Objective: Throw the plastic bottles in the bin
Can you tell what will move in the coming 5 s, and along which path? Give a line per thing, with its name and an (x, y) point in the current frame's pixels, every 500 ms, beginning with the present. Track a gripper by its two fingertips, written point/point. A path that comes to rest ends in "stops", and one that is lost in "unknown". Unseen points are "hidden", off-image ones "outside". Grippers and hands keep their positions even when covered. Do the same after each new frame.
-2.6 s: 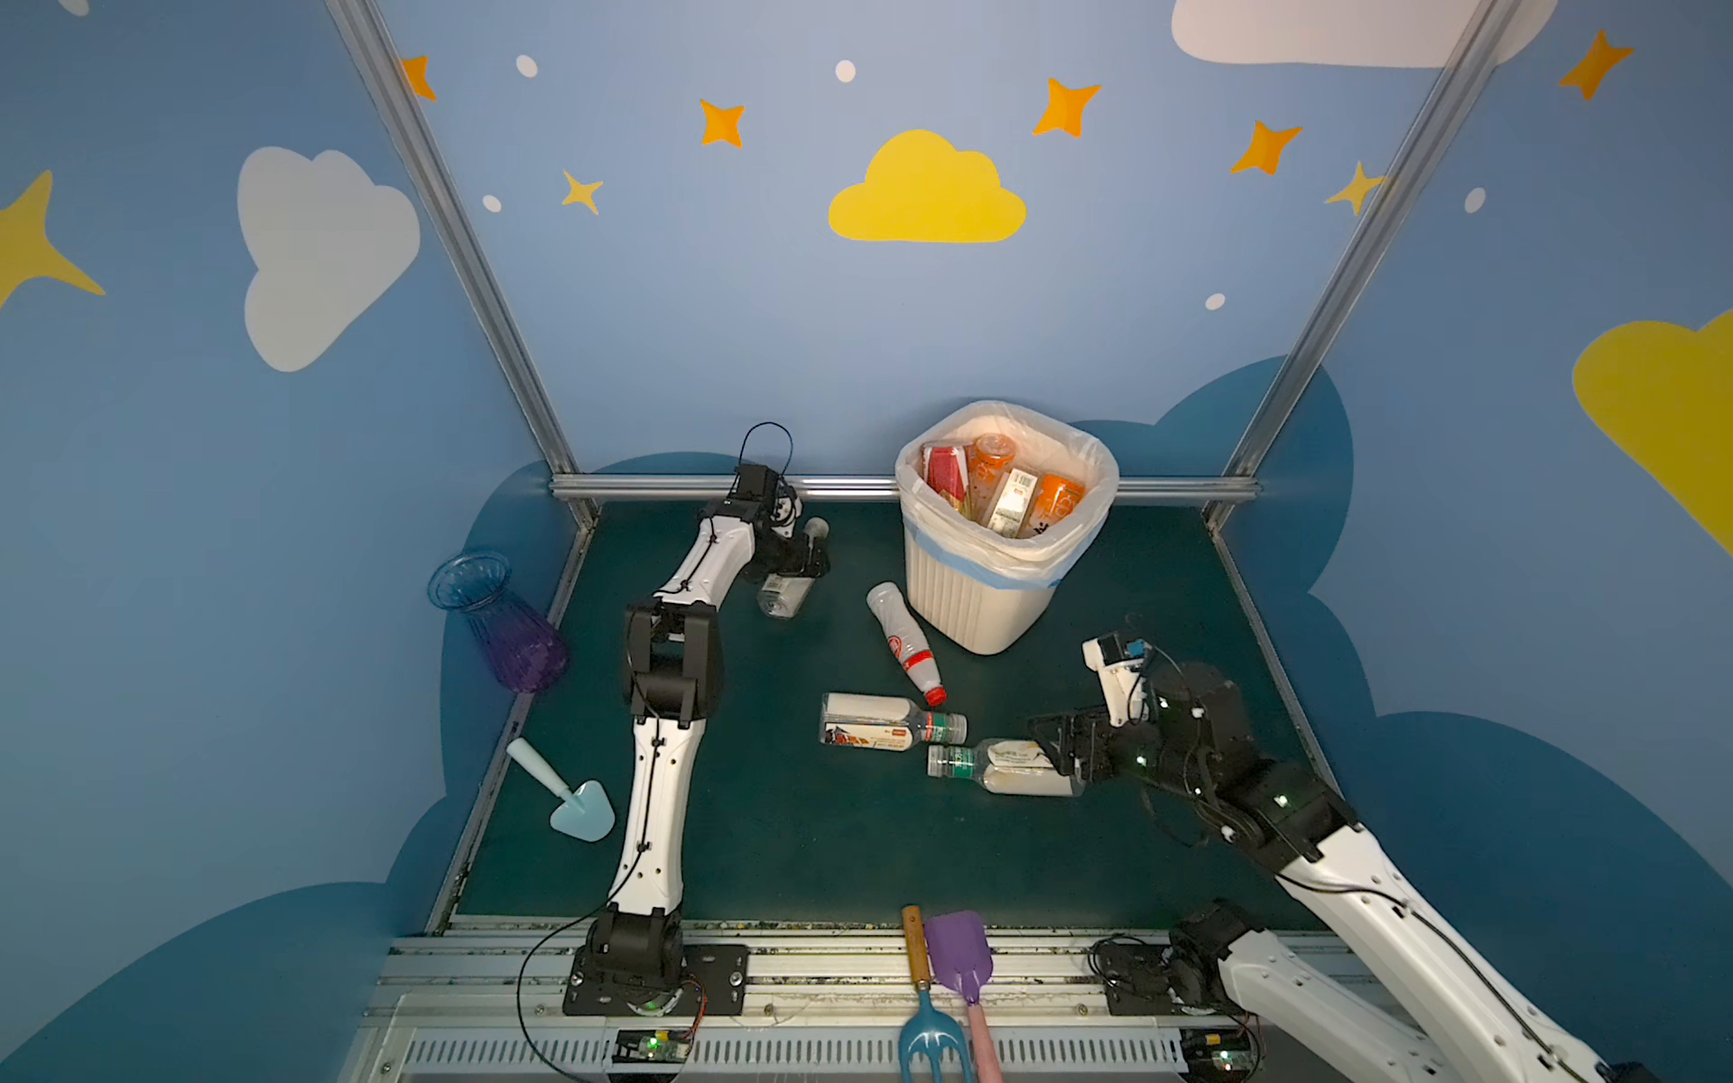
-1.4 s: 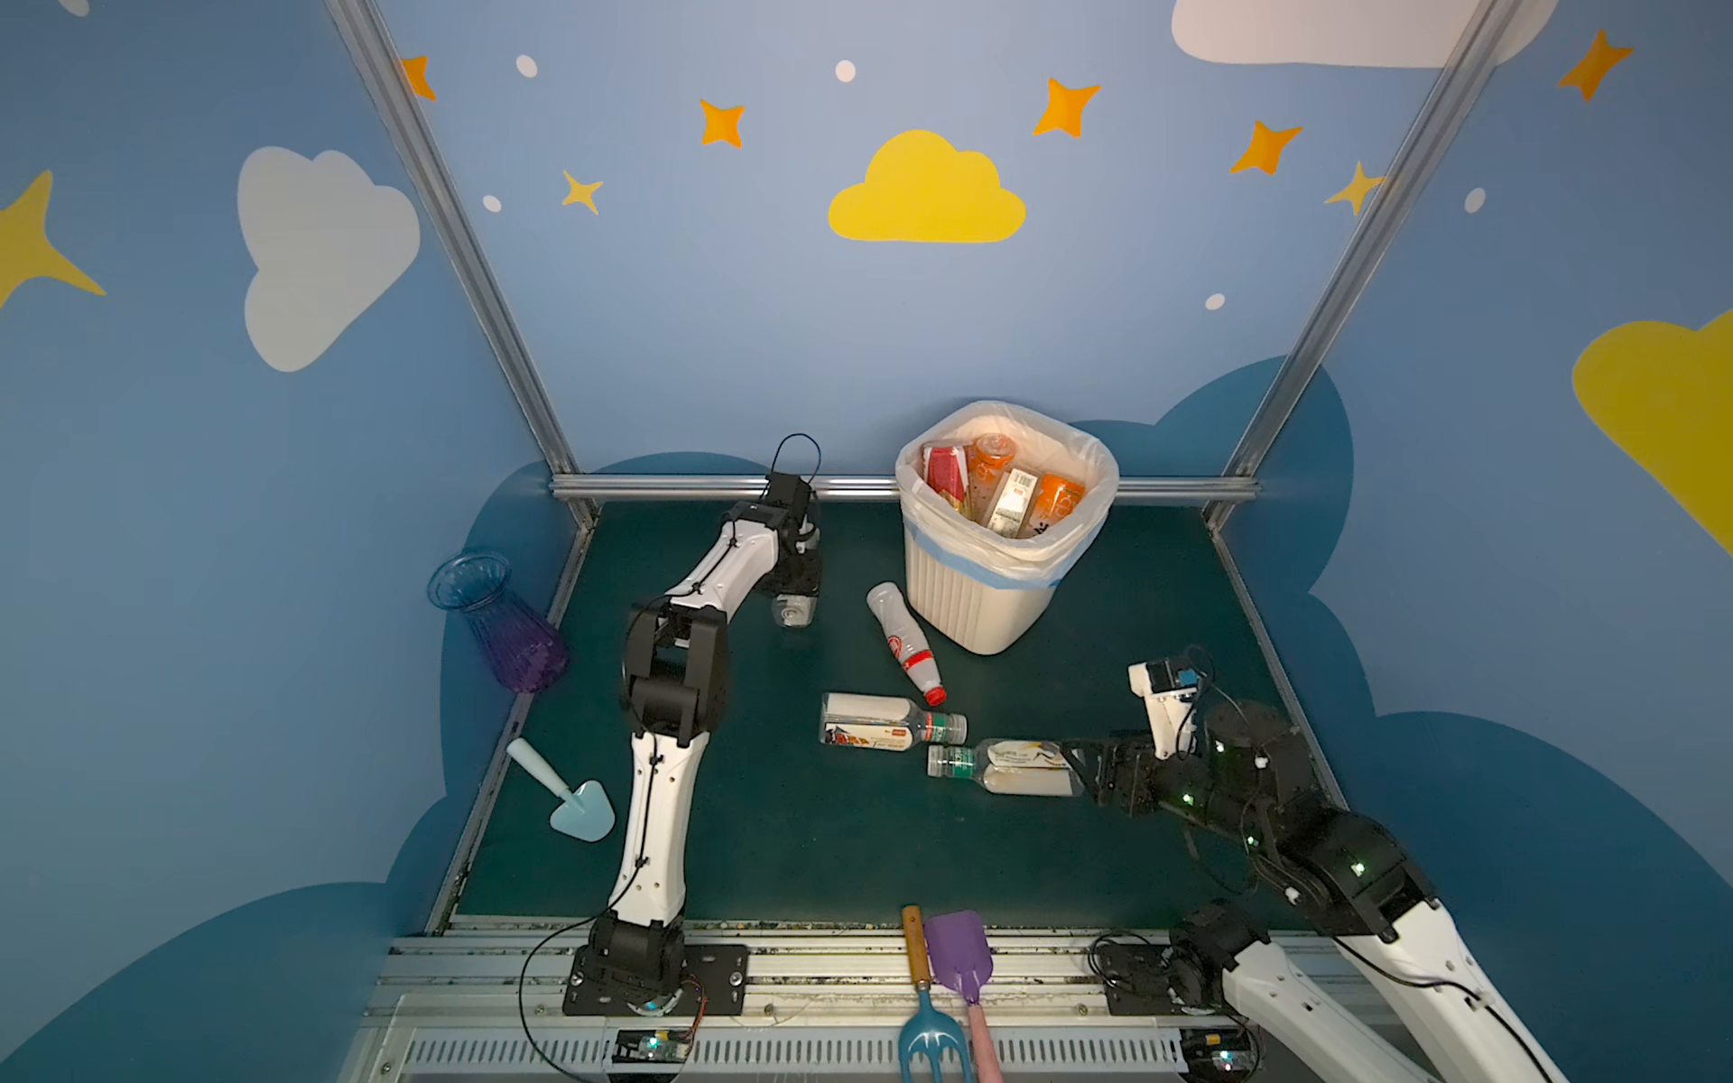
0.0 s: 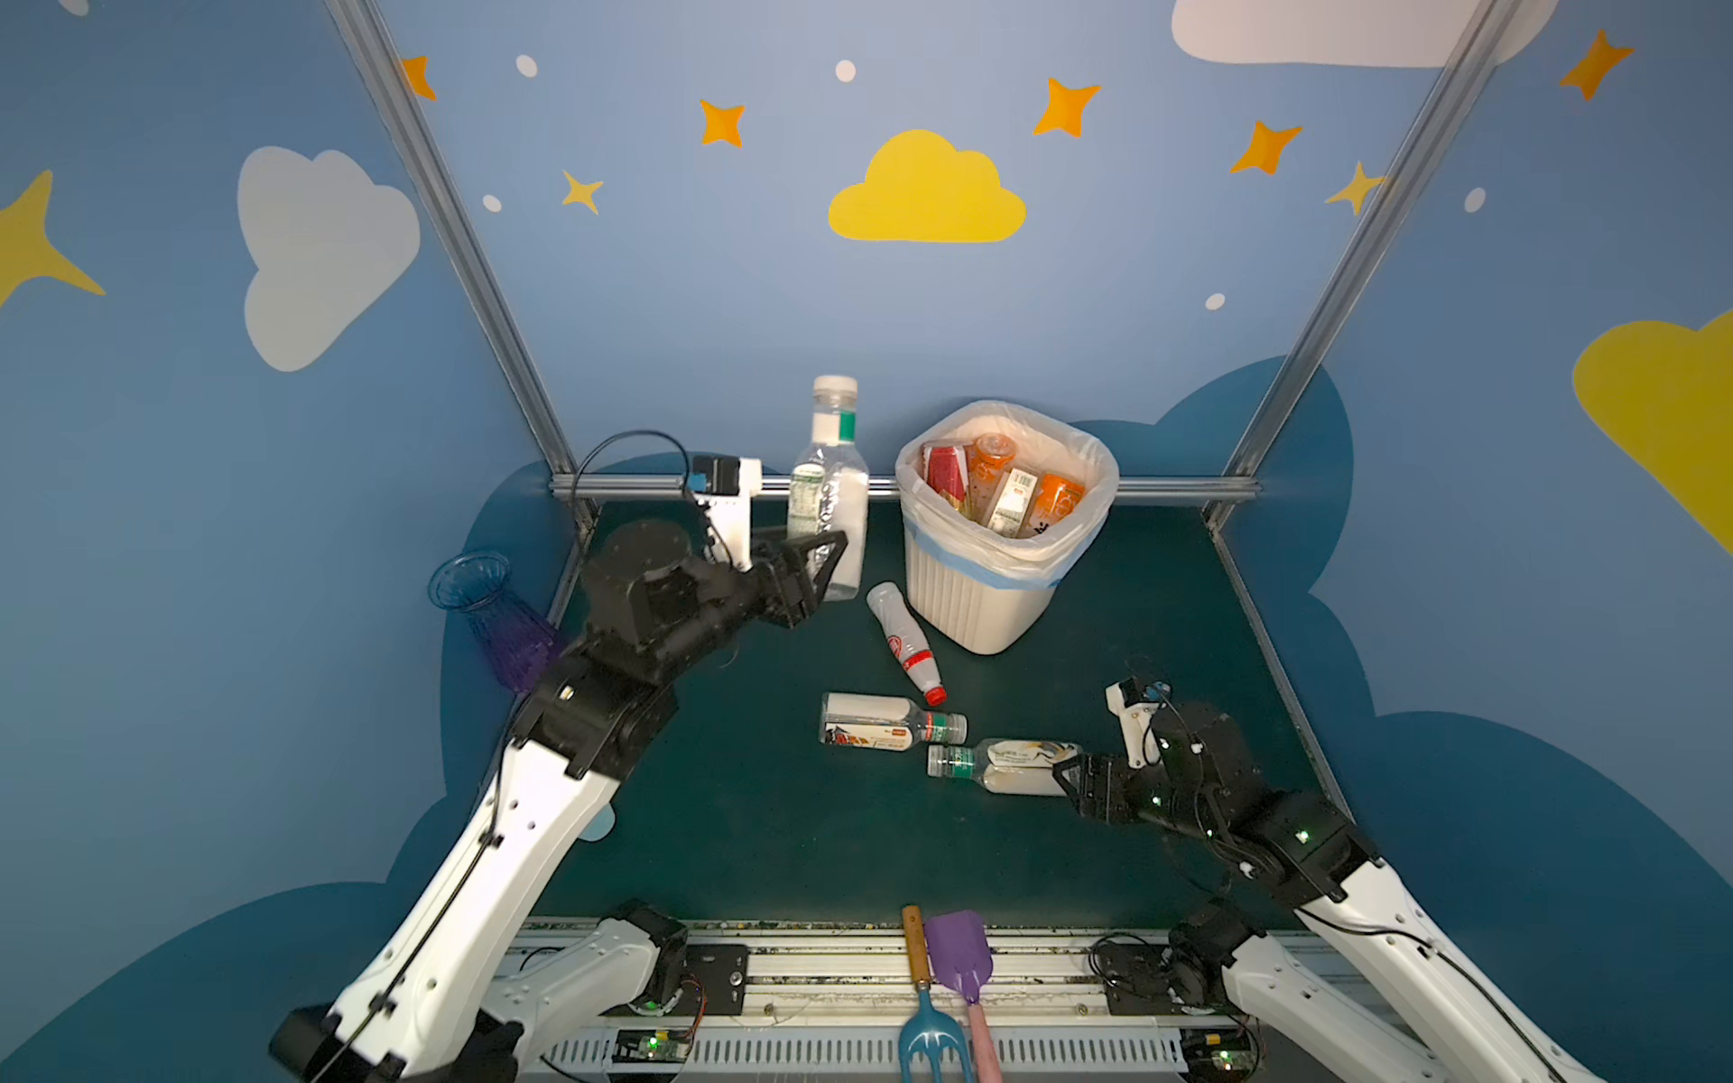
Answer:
clear bottle with white cap: (829, 495) (913, 499) (998, 503) (1021, 504) (1021, 504) (1021, 504) (1019, 504) (1016, 506) (1009, 511) (1001, 511) (995, 502)
left gripper: (815, 596)/(845, 536) (856, 596)/(882, 541) (896, 596)/(919, 546) (846, 700)/(861, 649) (826, 722)/(833, 669) (807, 744)/(805, 690) (803, 745)/(797, 692) (810, 731)/(802, 681) (851, 657)/(851, 615) (895, 591)/(907, 558) (904, 563)/(916, 531)
right gripper: (1072, 807)/(1053, 766) (1064, 785)/(1046, 742) (1056, 764)/(1039, 718) (1054, 739)/(1038, 694) (1083, 628)/(1072, 589) (1112, 518)/(1105, 483) (1118, 486)/(1105, 455) (1109, 506)/(1084, 478) (1095, 523)/(1064, 492) (1084, 530)/(1050, 499) (1071, 539)/(1036, 506)

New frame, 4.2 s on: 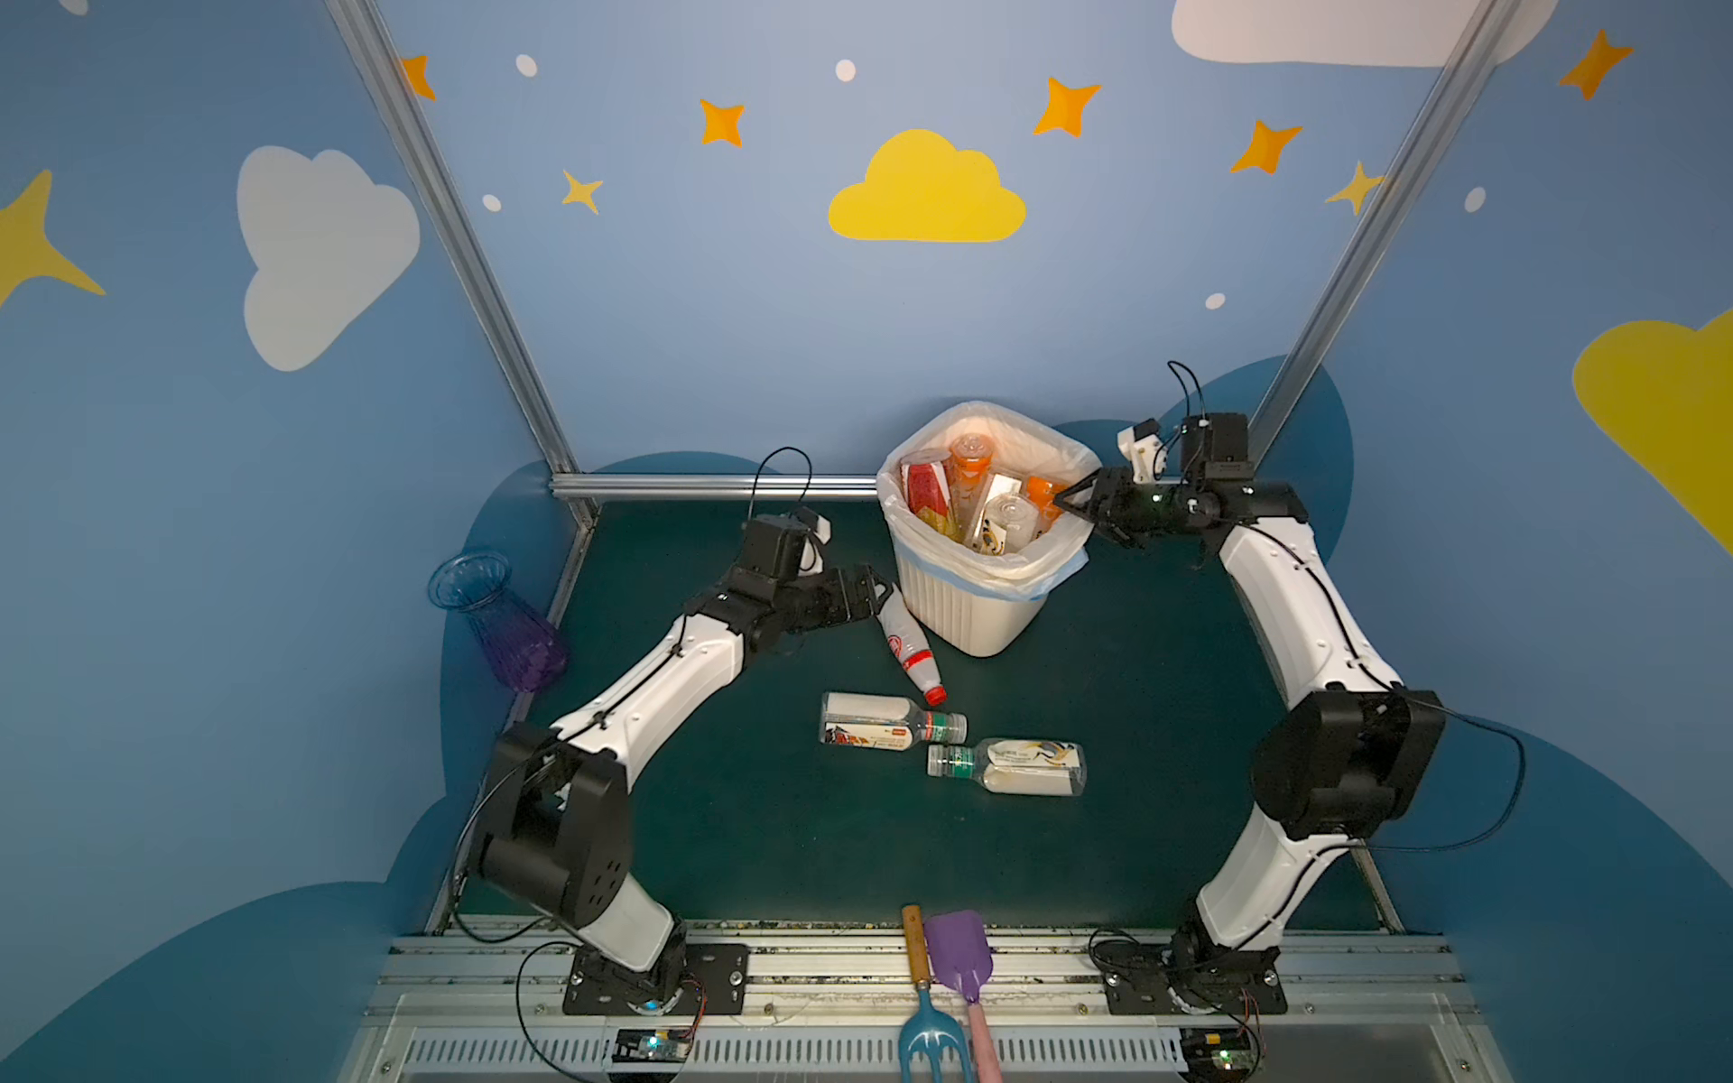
clear bottle with white cap: (1005, 514) (999, 509) (991, 497) (975, 480) stops
green-necked bottle with cream label: (1010, 766) (1010, 766) (1010, 766) (1010, 766) (1010, 766) (1010, 766) (1010, 766) (1010, 766) (1010, 766) (1010, 766) (1012, 664)
left gripper: (877, 612)/(883, 574) (907, 577)/(923, 547) (901, 553)/(912, 520) (901, 531)/(907, 494) (887, 549)/(892, 511) (845, 623)/(846, 581) (801, 699)/(796, 651) (779, 730)/(770, 679) stops
right gripper: (1088, 528)/(1056, 495) (1080, 531)/(1045, 501) (1065, 544)/(1030, 509) (1026, 556)/(999, 521) (1021, 578)/(994, 549) (1002, 670)/(976, 640) (958, 766)/(945, 727) (938, 790)/(938, 742) (940, 787)/(940, 743) (940, 781)/(940, 749) (973, 692)/(982, 654)

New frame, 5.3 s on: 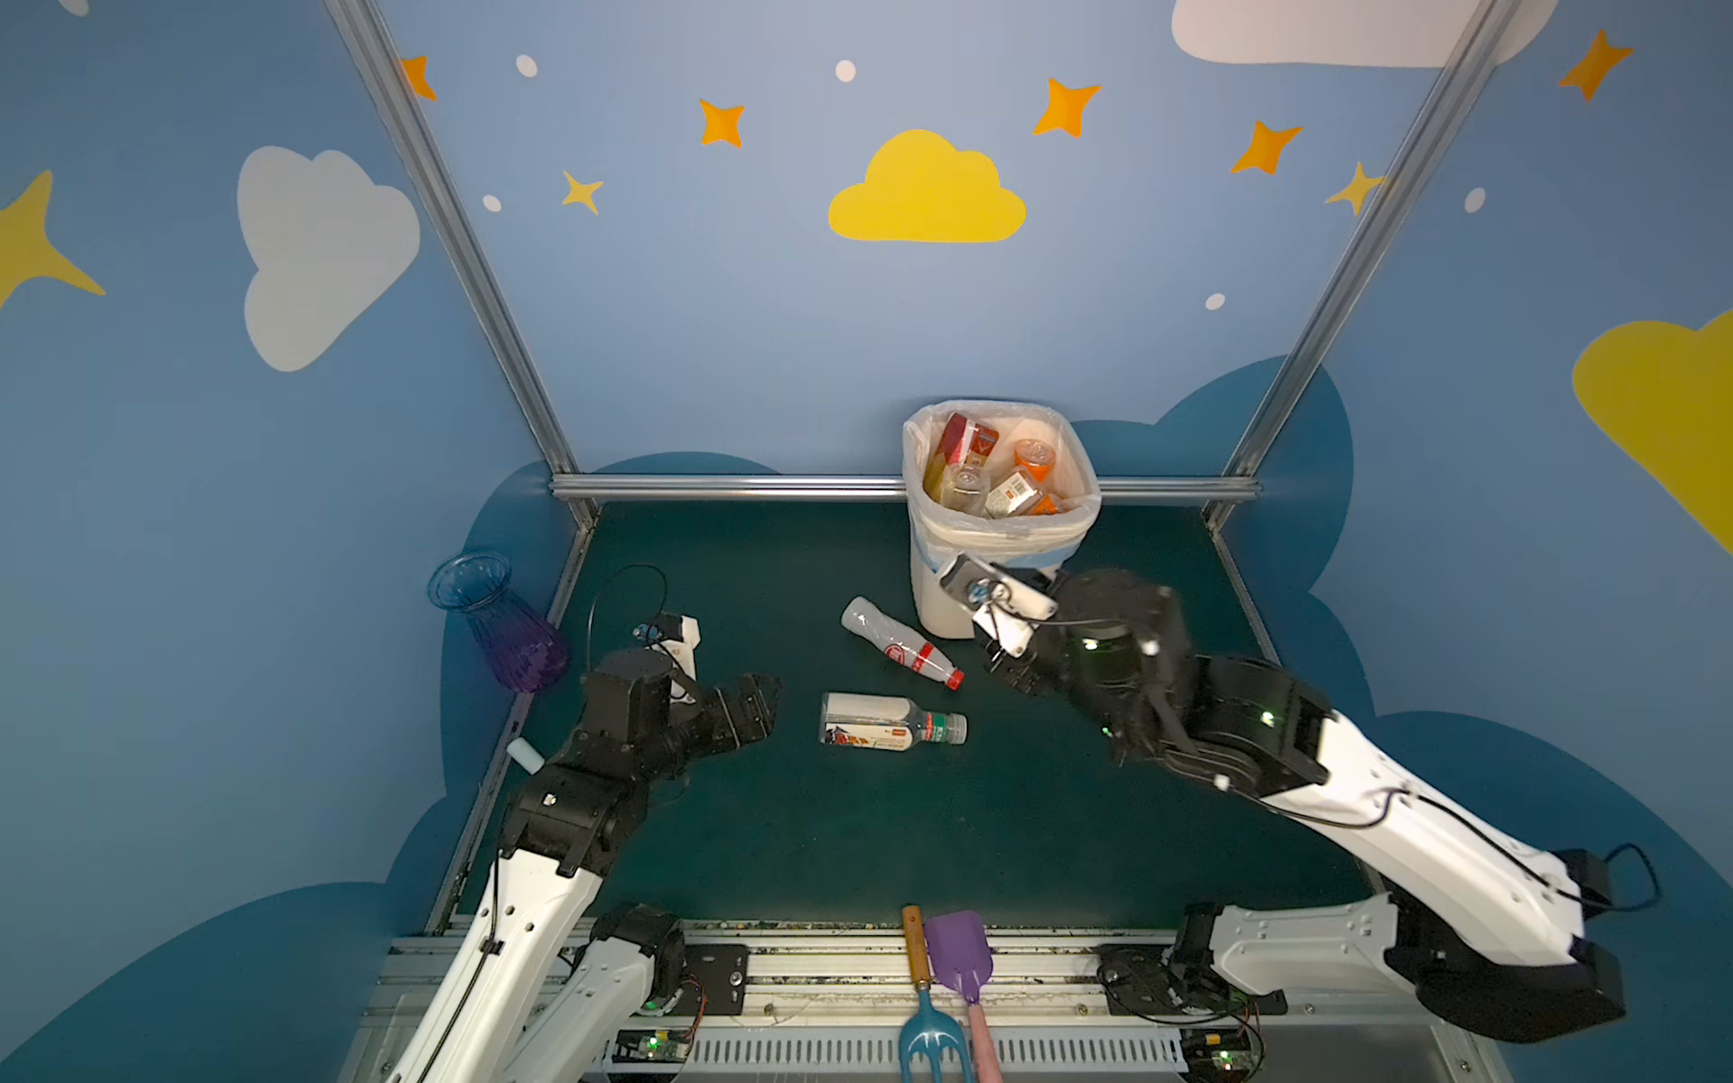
white bottle with red cap: (899, 642) (899, 642) (899, 642) (899, 642) (899, 642) (899, 642) (899, 642) (902, 643) (901, 647) (887, 639) (862, 612)
green-necked bottle with cream label: (1013, 598) (1013, 419) (972, 458) stops
left gripper: (772, 731)/(761, 677) (774, 714)/(764, 660) (777, 709)/(769, 656) (796, 729)/(794, 681) (837, 753)/(836, 708) (859, 690)/(856, 648) (879, 638)/(882, 601) (881, 641)/(902, 609) (873, 636)/(903, 610) (861, 624)/(888, 602) (839, 599)/(861, 569)
right gripper: (994, 636)/(1010, 593) (1025, 469)/(1011, 418) (1031, 503)/(1009, 454) (1079, 629)/(1058, 575) (1066, 775)/(1052, 727) (1036, 781)/(1014, 738) (1027, 784)/(1001, 743) (1050, 792)/(1025, 745) (1057, 792)/(1033, 743) stops

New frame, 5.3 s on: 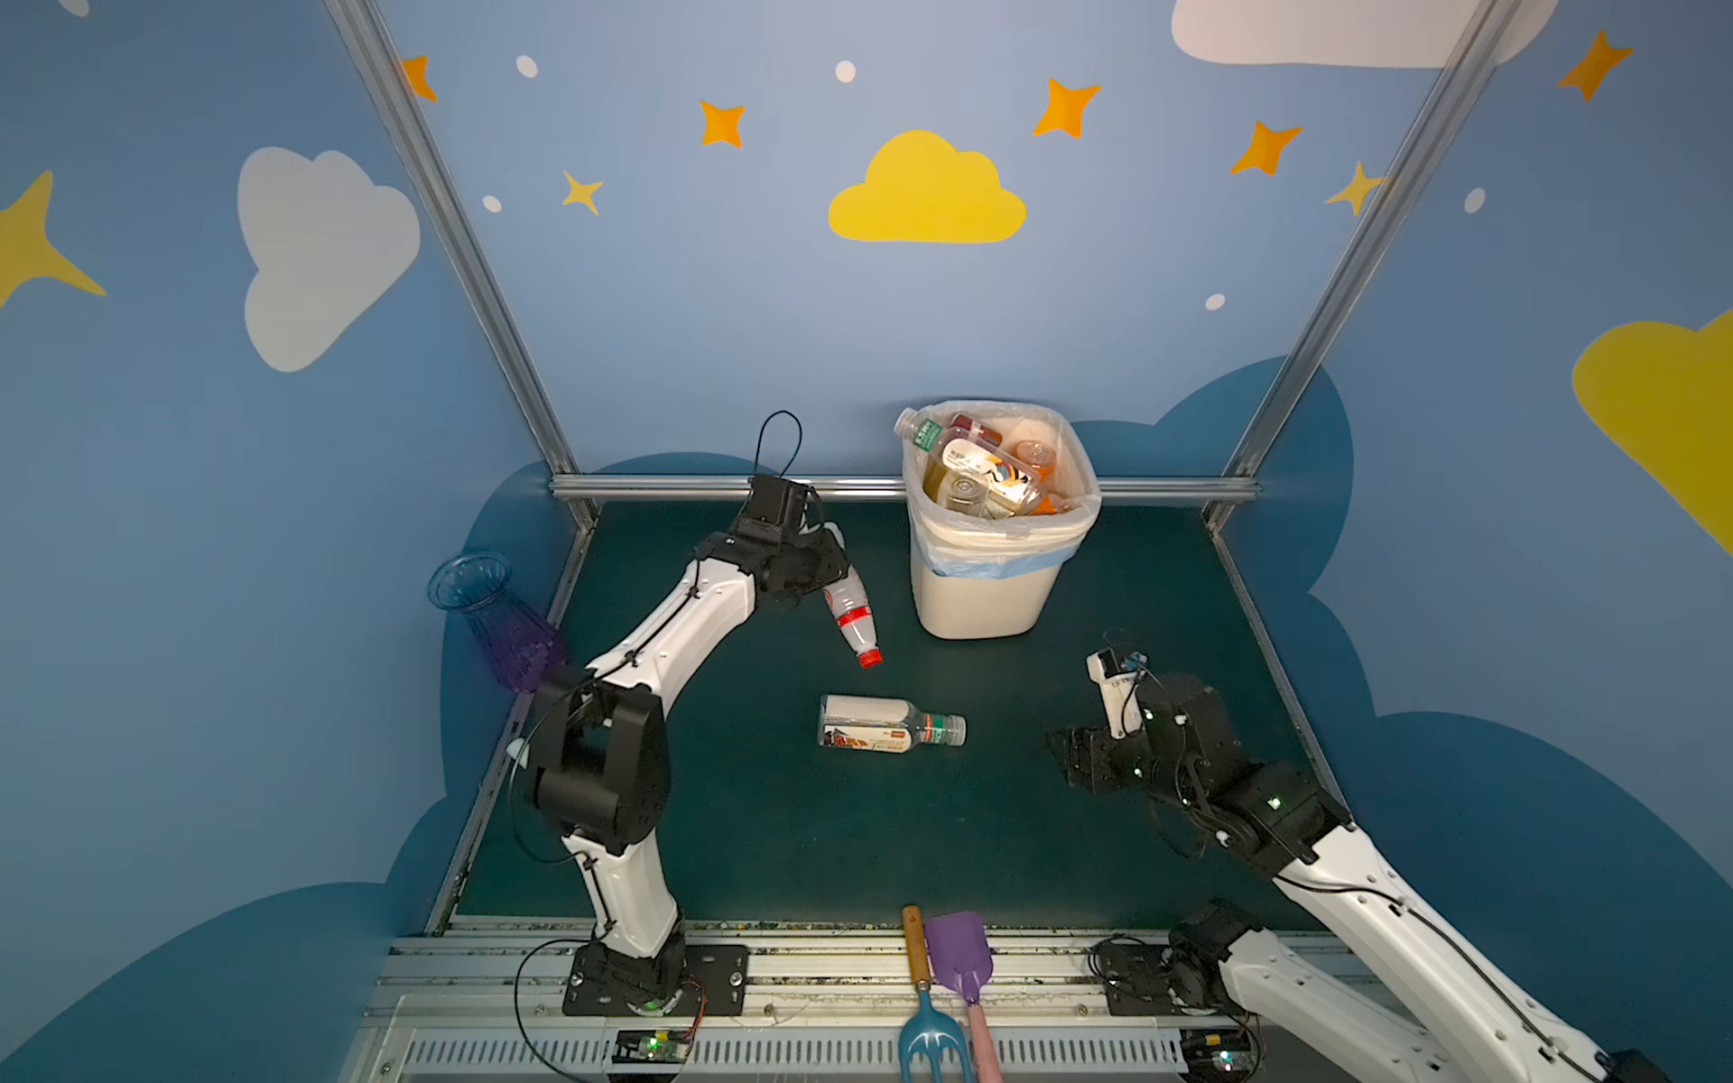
white bottle with red cap: (848, 596) (880, 447) (1051, 441) (1133, 591) (1173, 691) (1177, 693) (1171, 691) (1172, 637) (1179, 548) (1168, 461) (1048, 395)
left gripper: (826, 585)/(845, 550) (864, 468)/(888, 403) (991, 452)/(1015, 403) (1014, 461)/(1043, 412) (952, 521)/(974, 470) (835, 646)/(833, 599) (787, 680)/(779, 634) (776, 682)/(766, 636) stops
right gripper: (1067, 782)/(1048, 734) (1072, 772)/(1061, 720) (1064, 750)/(1051, 699) (1143, 695)/(1144, 642) (1201, 634)/(1219, 587) (1168, 666)/(1182, 626) (1154, 683)/(1179, 661) (1153, 655)/(1176, 631) (1156, 600)/(1164, 558) (1143, 541)/(1137, 486) (1045, 466)/(1037, 428)

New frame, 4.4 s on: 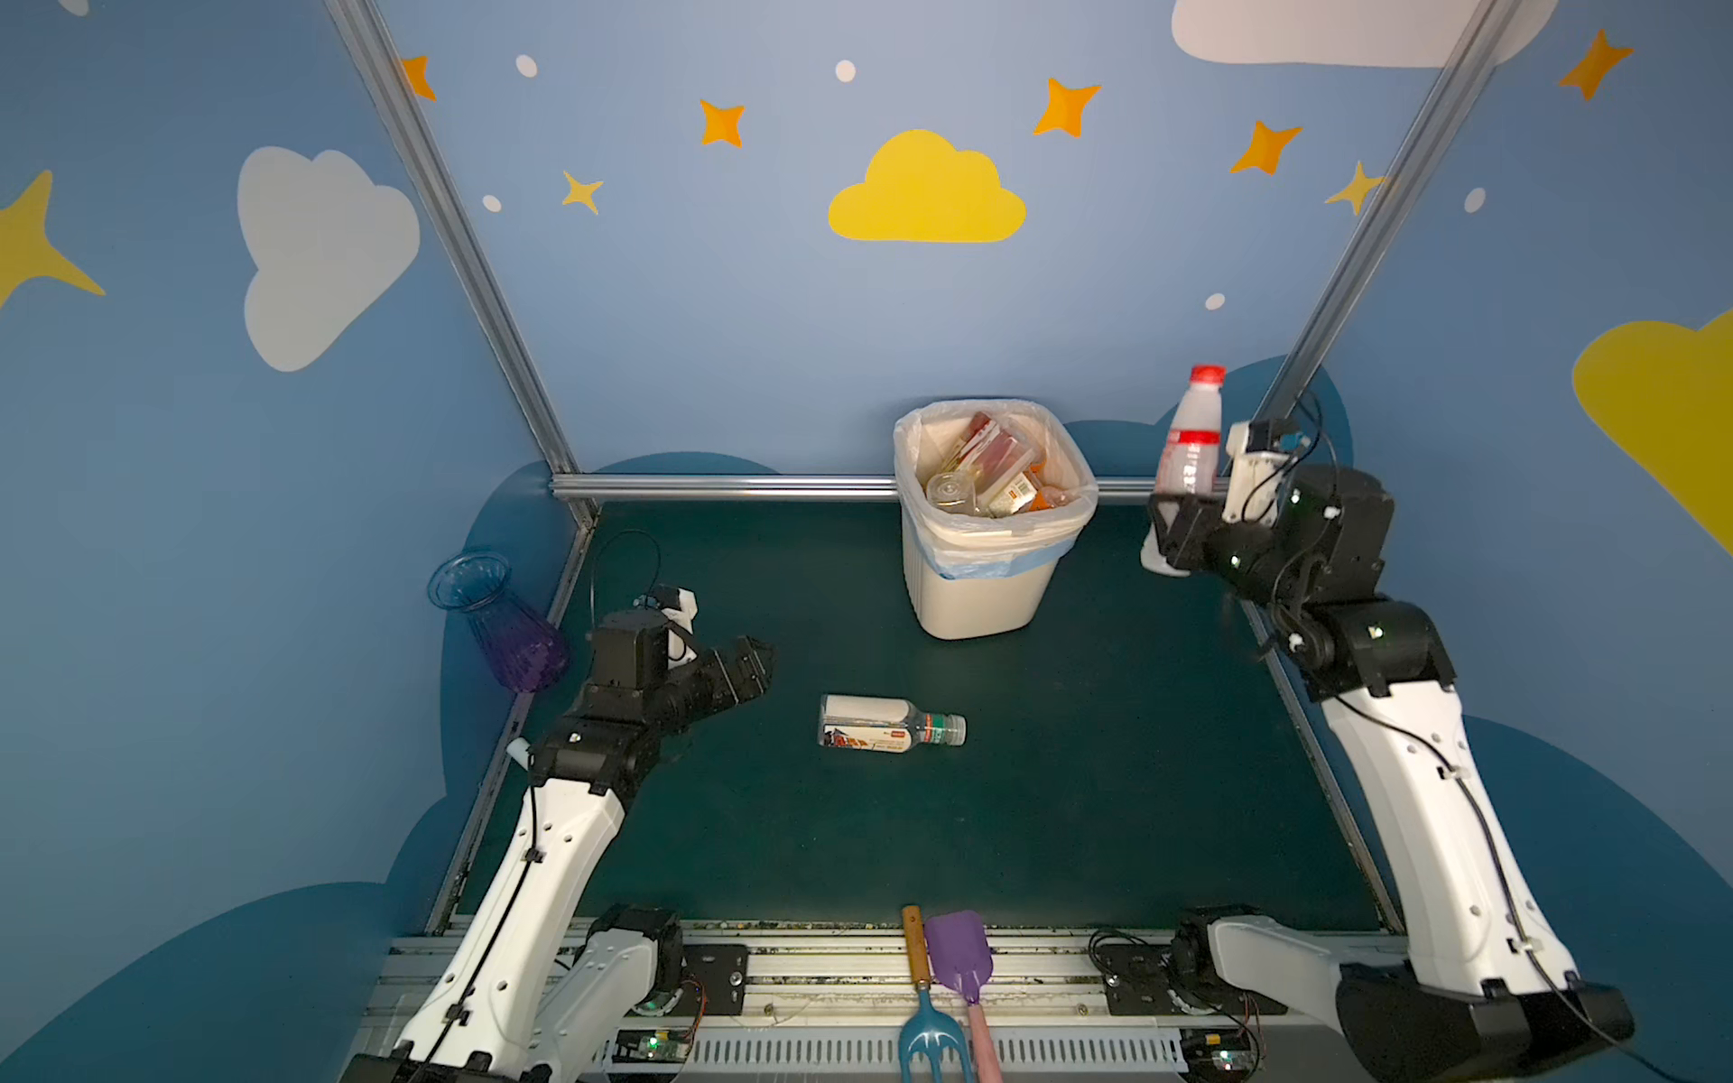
white bottle with red cap: (1186, 471) (1048, 395) hidden hidden (1108, 566) (1162, 594) (1230, 599) (1236, 601) (1206, 601) (1194, 565) (1182, 477)
right gripper: (1159, 552)/(1153, 495) (1040, 466)/(1032, 428) (1077, 471)/(1072, 428) (1103, 478)/(1099, 434) (1135, 503)/(1132, 466) (1131, 542)/(1149, 516) (1178, 567)/(1201, 547) (1219, 580)/(1249, 588) (1190, 591)/(1221, 595) (1176, 571)/(1209, 564) (1161, 522)/(1152, 490)

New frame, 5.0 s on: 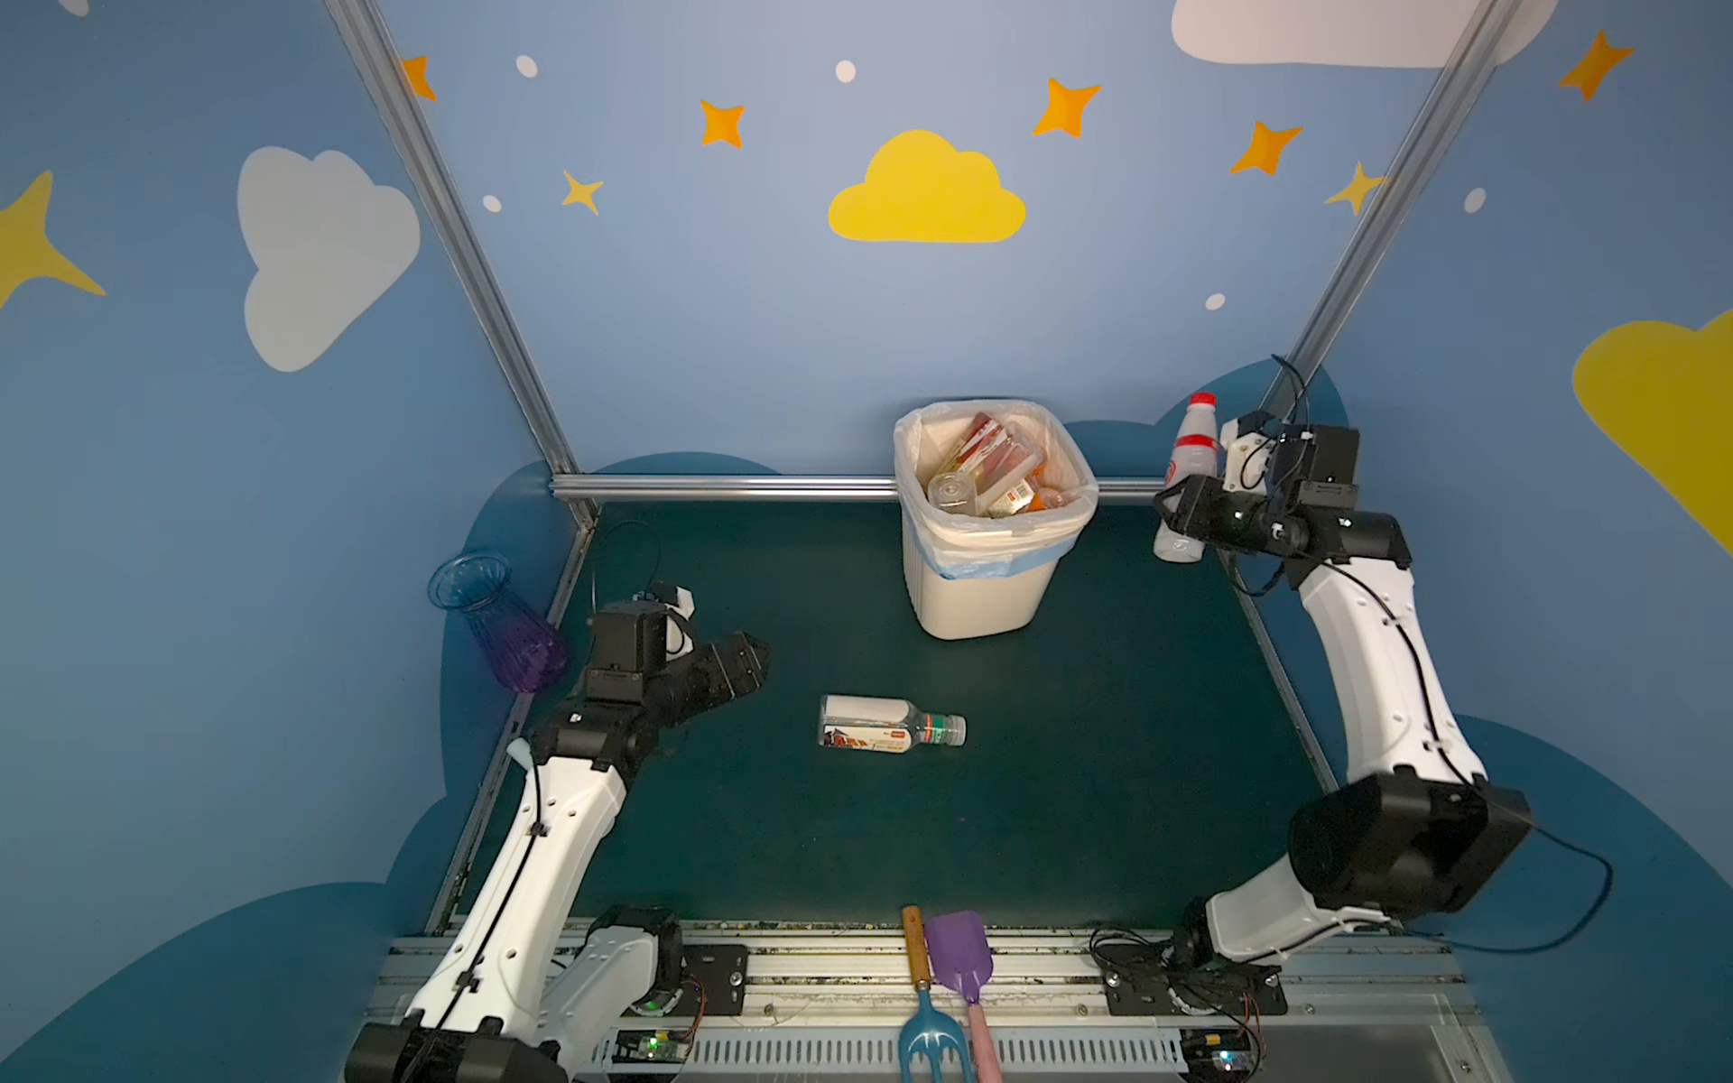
white bottle with red cap: (1189, 479) (1084, 444) (1039, 435) stops
left gripper: (764, 680)/(753, 634) (764, 682)/(753, 634) (764, 682)/(753, 634) (765, 684)/(753, 635) (771, 678)/(759, 631) (780, 659)/(773, 615) (805, 671)/(804, 628) (853, 720)/(856, 676) (899, 740)/(904, 693) (937, 755)/(942, 707) (937, 755)/(942, 709)
right gripper: (1167, 525)/(1159, 493) (1072, 479)/(1064, 448) (1054, 467)/(1046, 432) (1064, 499)/(1052, 466) (1078, 516)/(1059, 489) (1088, 505)/(1064, 483) (1094, 498)/(1067, 478) (1109, 539)/(1083, 512) (1128, 635)/(1103, 593) (1143, 714)/(1119, 660) (1143, 723)/(1121, 669)

